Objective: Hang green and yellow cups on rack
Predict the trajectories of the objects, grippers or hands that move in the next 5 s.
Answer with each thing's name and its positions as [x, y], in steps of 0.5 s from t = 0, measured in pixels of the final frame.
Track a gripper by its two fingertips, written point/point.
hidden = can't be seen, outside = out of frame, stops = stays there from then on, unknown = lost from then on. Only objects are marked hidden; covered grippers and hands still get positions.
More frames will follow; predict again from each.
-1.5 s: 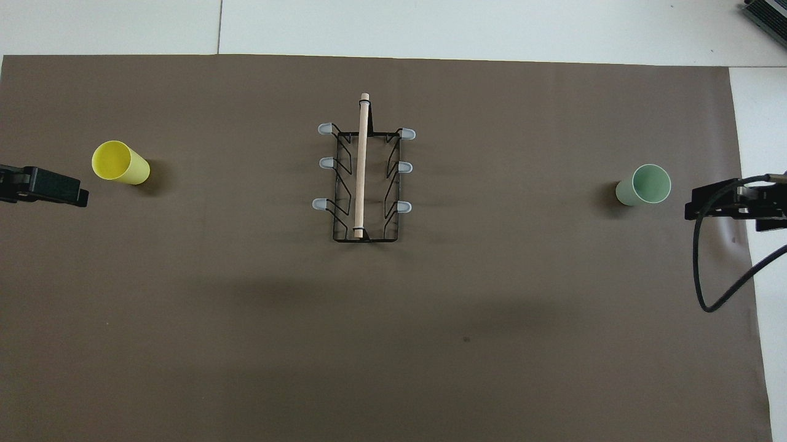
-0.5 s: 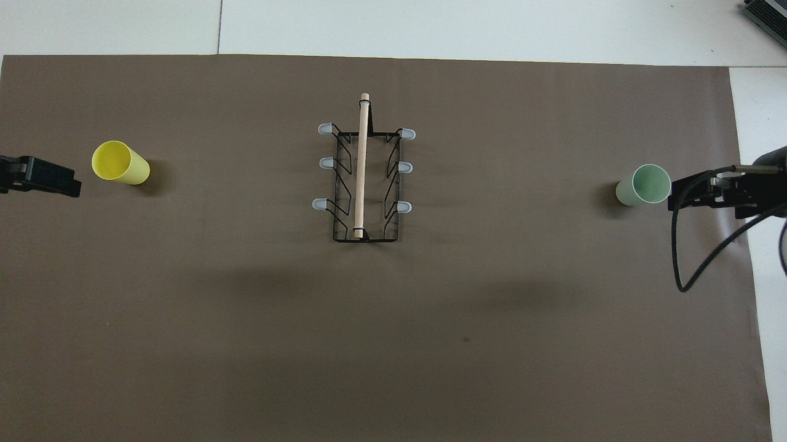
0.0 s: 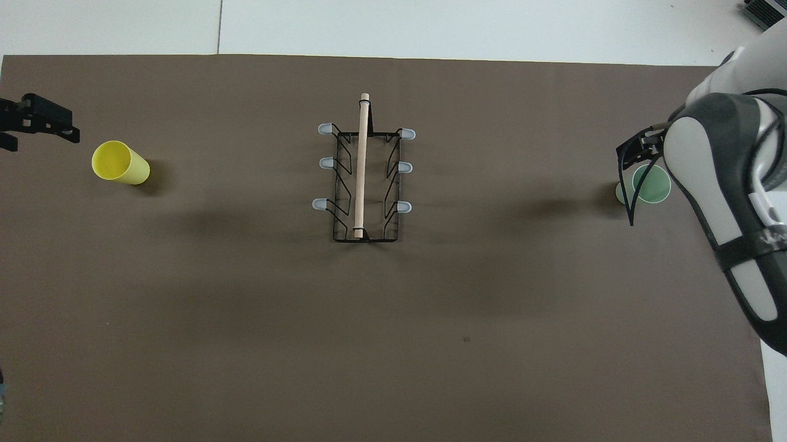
yellow cup: [120, 162] [120, 162] [120, 162] [120, 162] [120, 162] [120, 162] [121, 160] [124, 149] [106, 124] [108, 108] [128, 113]
pale green cup: [644, 185] [644, 185] [644, 185] [645, 185] [646, 185] [649, 185] [654, 184] hidden [590, 149] [541, 136] [508, 129]
robot's left gripper: [73, 135]/[16, 144] [93, 113]/[50, 140] [83, 105]/[61, 147] [72, 117]/[73, 159] [98, 148]/[107, 185] [108, 156]/[123, 191] [115, 150]/[138, 182] [134, 140]/[153, 162] [113, 107]/[134, 133] [114, 89]/[131, 124] [140, 93]/[146, 133]
robot's right gripper: [674, 159]/[624, 165] [649, 132]/[613, 162] [618, 137]/[608, 178] [624, 152]/[620, 193] [629, 165]/[627, 206] [638, 166]/[636, 208] [639, 171]/[639, 201] [635, 159]/[625, 188] [596, 133]/[576, 160] [538, 116]/[515, 138] [502, 98]/[477, 117]

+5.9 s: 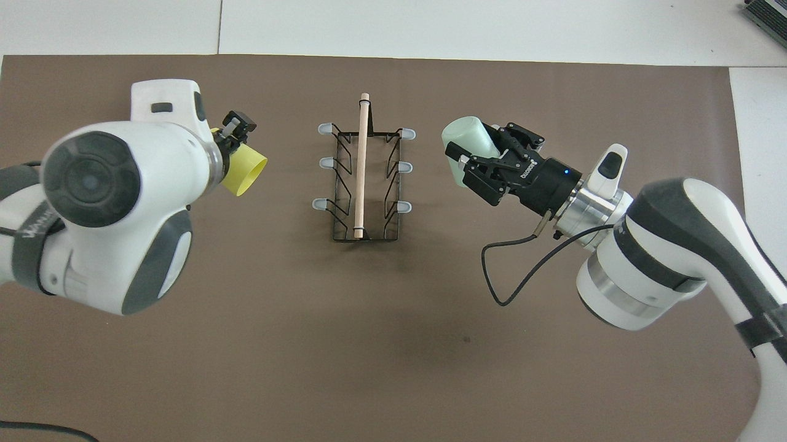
yellow cup: [239, 165] [278, 174] [282, 179] [300, 190] [319, 201] hidden [331, 204] stops
pale green cup: [469, 150] [448, 160] [436, 170] [424, 179] [412, 188] [409, 192] [408, 194] [399, 206] stops
robot's left gripper: [241, 137]/[217, 166] [284, 150]/[256, 174] [298, 159]/[268, 179] [321, 176]/[291, 195] [330, 175]/[294, 197] [325, 160]/[280, 189] [261, 150]/[206, 171] [182, 152]/[119, 160] [88, 163]/[23, 162] [68, 188]/[1, 185] [74, 200]/[7, 194]
robot's right gripper: [471, 125]/[450, 145] [446, 134]/[427, 157] [436, 142]/[421, 167] [416, 161]/[405, 187] [410, 163]/[400, 189] [408, 164]/[398, 190] [408, 167]/[397, 192] [409, 168]/[394, 197] [411, 156]/[391, 192] [474, 111]/[448, 153] [510, 93]/[486, 139]

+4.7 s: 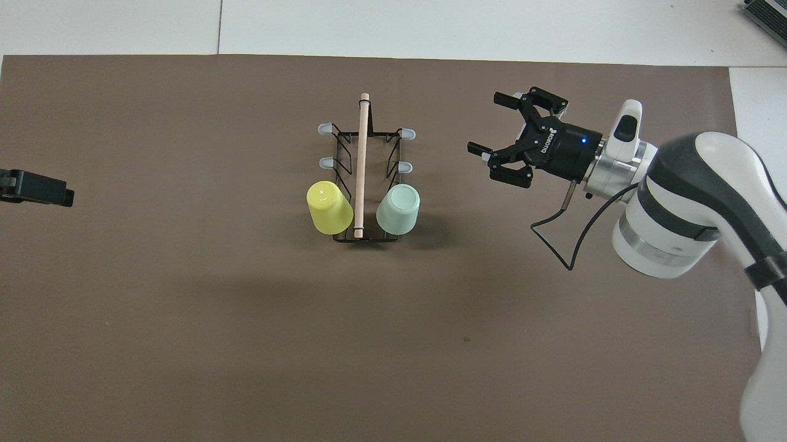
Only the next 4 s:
robot's left gripper: [65, 197]/outside [83, 203]/[17, 196] [85, 210]/[19, 202] stops
robot's right gripper: [493, 100]/[469, 144] [532, 89]/[504, 131] [581, 89]/[536, 122] [625, 118]/[570, 134] [702, 161]/[637, 163] [781, 226]/[712, 214] [784, 233]/[715, 220] [775, 234]/[706, 223] [775, 233]/[705, 222]

